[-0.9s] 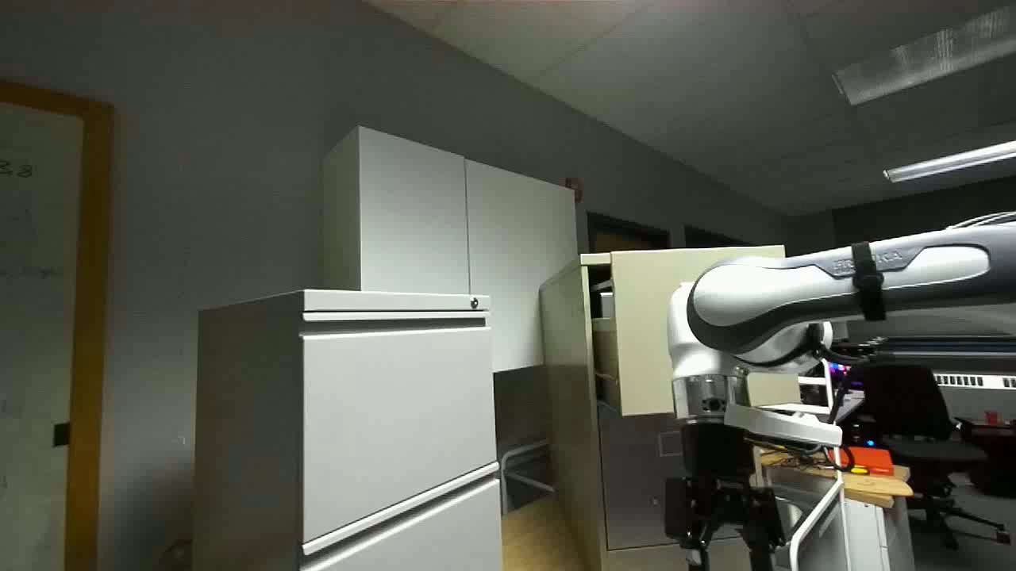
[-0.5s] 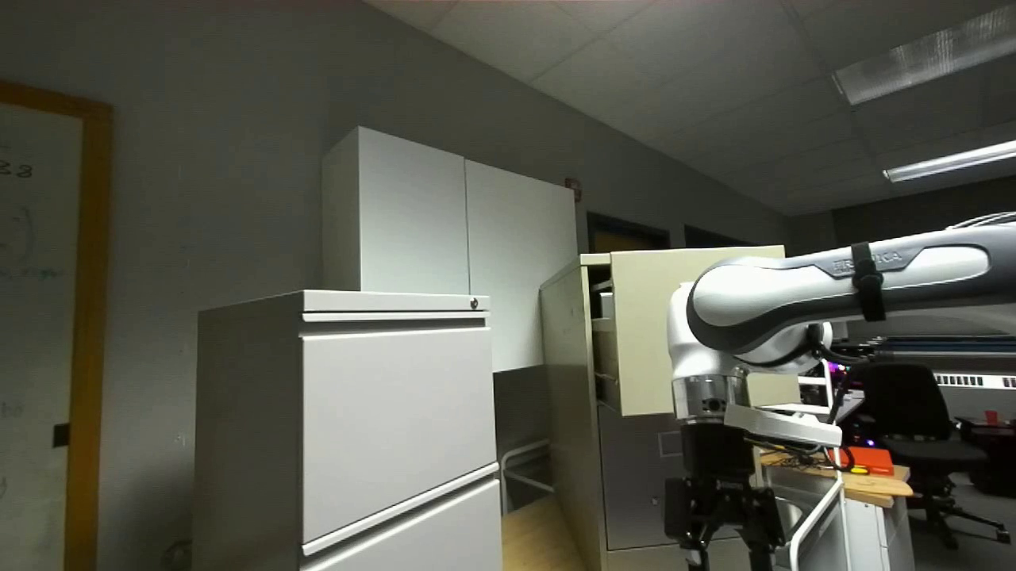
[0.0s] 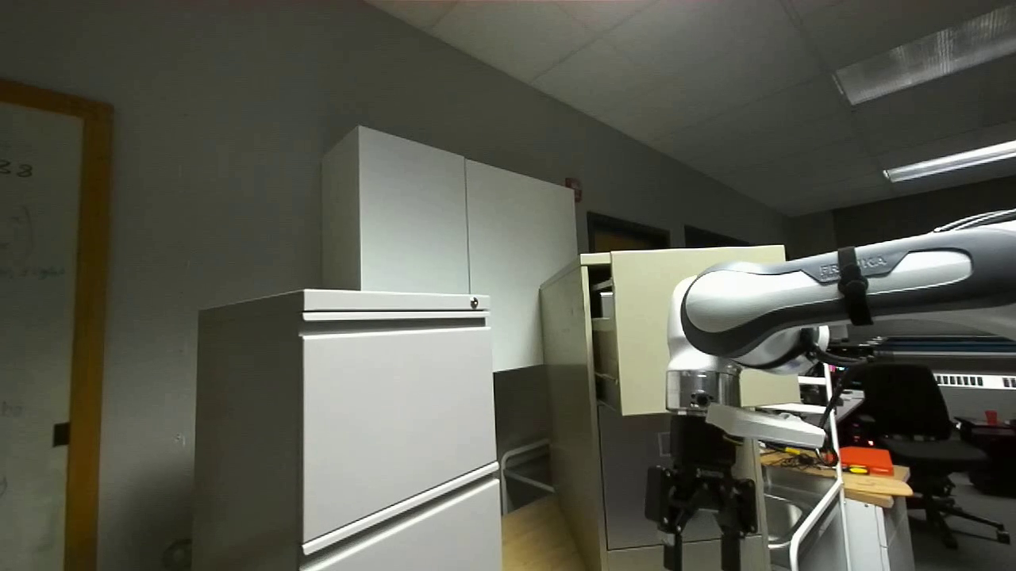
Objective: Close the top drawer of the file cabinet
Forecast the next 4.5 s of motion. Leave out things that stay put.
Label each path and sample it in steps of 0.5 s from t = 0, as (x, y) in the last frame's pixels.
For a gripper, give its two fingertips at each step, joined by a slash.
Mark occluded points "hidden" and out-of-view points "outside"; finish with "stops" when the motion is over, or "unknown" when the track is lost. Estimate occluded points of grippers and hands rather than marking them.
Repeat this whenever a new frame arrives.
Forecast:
beige file cabinet drawer: (694, 330) (694, 330) (694, 330) (694, 330) (690, 330) (684, 330) (679, 330) (675, 330) stops
gripper: outside/(675, 569) (651, 491)/(632, 487) (636, 402)/(636, 402) (652, 350)/(651, 350) (648, 348)/(647, 348) (639, 347)/(639, 347) (633, 346)/(633, 346) (630, 345)/(629, 345) stops

